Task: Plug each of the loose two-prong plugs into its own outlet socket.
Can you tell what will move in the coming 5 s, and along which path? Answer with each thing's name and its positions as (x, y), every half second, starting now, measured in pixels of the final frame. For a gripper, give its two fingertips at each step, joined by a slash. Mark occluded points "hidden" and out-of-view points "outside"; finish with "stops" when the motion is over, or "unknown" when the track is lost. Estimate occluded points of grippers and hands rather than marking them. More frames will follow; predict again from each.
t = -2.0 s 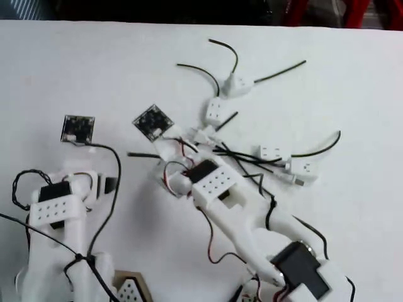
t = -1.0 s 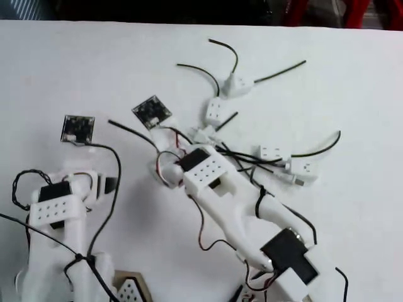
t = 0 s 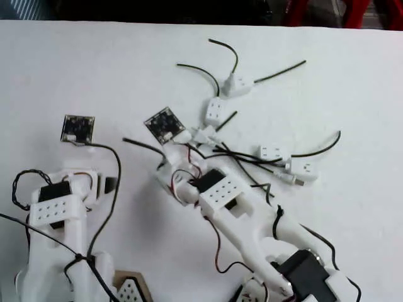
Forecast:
white plug with black cord: (167, 162) (167, 163) (166, 164) (164, 163) (165, 165) (166, 165) (179, 135) (195, 98) (215, 93) (235, 89) (255, 85)
white socket with black cord: hidden hidden hidden hidden hidden hidden hidden (194, 96) (217, 95) (241, 95) (264, 94)
white plug with black cord: (201, 137) (201, 137) (201, 137) (201, 137) (201, 137) (201, 137) hidden hidden hidden hidden (227, 111)
white plug with black cord: (211, 133) (211, 133) (211, 133) (211, 133) (211, 133) (211, 133) hidden hidden hidden hidden (234, 109)
right gripper: (159, 167)/(171, 159) (159, 168)/(170, 160) (158, 169)/(169, 160) (158, 169)/(168, 159) (160, 171)/(170, 161) (161, 171)/(171, 161) (171, 138)/(184, 131) (183, 96)/(200, 93) (207, 94)/(222, 91) (230, 92)/(244, 90) (254, 90)/(266, 88)

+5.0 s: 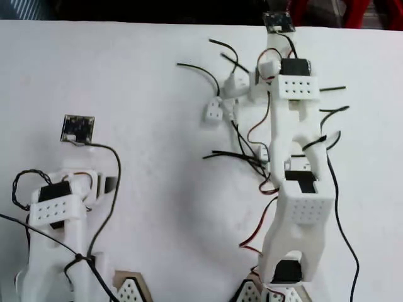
white plug with black cord: (227, 111) hidden hidden hidden hidden (242, 164) stops
white plug with black cord: (234, 109) hidden hidden hidden hidden (254, 165) (254, 166) (253, 169) hidden (253, 169) (253, 169)
right gripper: (254, 90)/(266, 88) (218, 109)/(230, 106) (220, 115)/(232, 111) (213, 104)/(226, 100) (248, 100)/(262, 97) (262, 121)/(277, 118) (257, 138)/(272, 136) (249, 157)/(263, 155) (250, 165)/(266, 166) (273, 174)/(291, 177) (276, 170)/(295, 175)

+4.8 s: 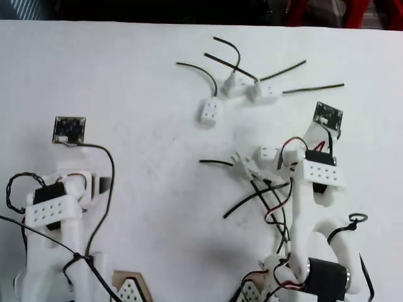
white plug with black cord: (241, 166) (241, 166) (240, 166) (239, 165) (238, 165) (237, 165) (237, 165) (237, 165) (237, 166) (241, 162) (258, 161)
white plug with black cord: (253, 169) (253, 169) (253, 168) (254, 168) (254, 168) (253, 167) hidden (253, 167) (252, 167) (253, 165) (263, 152)
right gripper: (279, 172)/(298, 177) (272, 168)/(291, 172) (269, 167)/(287, 170) (269, 168)/(286, 171) (269, 169)/(286, 173) (257, 172)/(272, 175) (248, 172)/(265, 171) (260, 184)/(257, 171) (261, 186)/(255, 174) (260, 183)/(258, 171) (272, 170)/(276, 162)

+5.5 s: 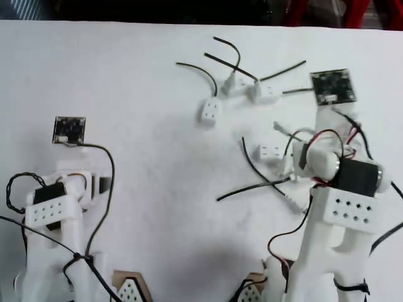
white plug with black cord: (298, 208) (297, 209) (294, 209) (291, 208) (288, 207) (287, 200) (287, 195) (288, 200) (289, 205) (292, 208) (297, 203)
white plug with black cord: (286, 165) (292, 159) (292, 159) (292, 159) (292, 159) hidden hidden hidden (295, 158) stops
white plug with black cord: (281, 128) (321, 123) hidden hidden hidden hidden hidden hidden hidden hidden hidden
right gripper: (297, 153)/(307, 150) (329, 143)/(340, 143) (315, 164)/(325, 160) (301, 184)/(310, 176) (286, 204)/(295, 193) (284, 196)/(295, 187) (282, 190)/(295, 183) (284, 197)/(296, 190) (285, 205)/(298, 197) (287, 208)/(298, 202) (291, 204)/(303, 198)

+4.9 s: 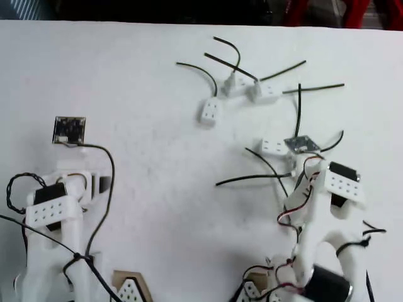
white plug with black cord: (294, 209) (308, 177) (265, 168) (229, 178) (220, 199) (221, 200) (221, 200) (222, 201) (221, 186) (212, 166) (202, 163)
white plug with black cord: hidden (301, 157) (304, 152) (307, 148) stops
left gripper: (112, 183)/(106, 181) (112, 183)/(106, 181) (112, 183)/(106, 181) (112, 183)/(106, 181) (112, 183)/(106, 181) (112, 183)/(106, 181) (112, 184)/(107, 182) (113, 185)/(107, 183) (113, 185)/(107, 183) (122, 166)/(117, 164) (154, 156)/(148, 154)
right gripper: (288, 209)/(300, 203) (300, 185)/(315, 180) (257, 173)/(272, 168) (222, 177)/(235, 171) (213, 195)/(224, 187) (213, 197)/(224, 190) (213, 199)/(224, 191) (213, 200)/(224, 193) (213, 187)/(225, 180) (204, 169)/(218, 163) (195, 165)/(209, 160)

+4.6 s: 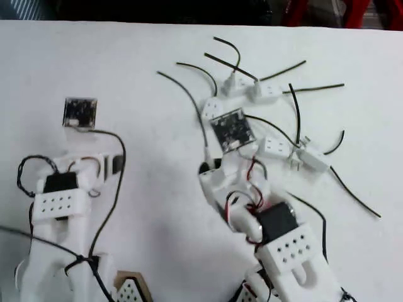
white plug with black cord: (210, 162) (201, 163) (194, 165) (195, 169) (247, 135) (283, 125) stops
left gripper: (125, 161)/(119, 159) (161, 155)/(156, 152) (191, 151)/(186, 148) (196, 158)/(191, 154) (190, 144)/(185, 141) (202, 124)/(197, 120) (206, 127)/(201, 116) (210, 129)/(205, 113) (211, 138)/(207, 115) (205, 157)/(205, 124) (195, 173)/(199, 136)
right gripper: (202, 165)/(216, 160) (194, 165)/(207, 160) (187, 165)/(200, 161) (188, 167)/(201, 164) (241, 131)/(254, 137) (276, 121)/(286, 129) stops

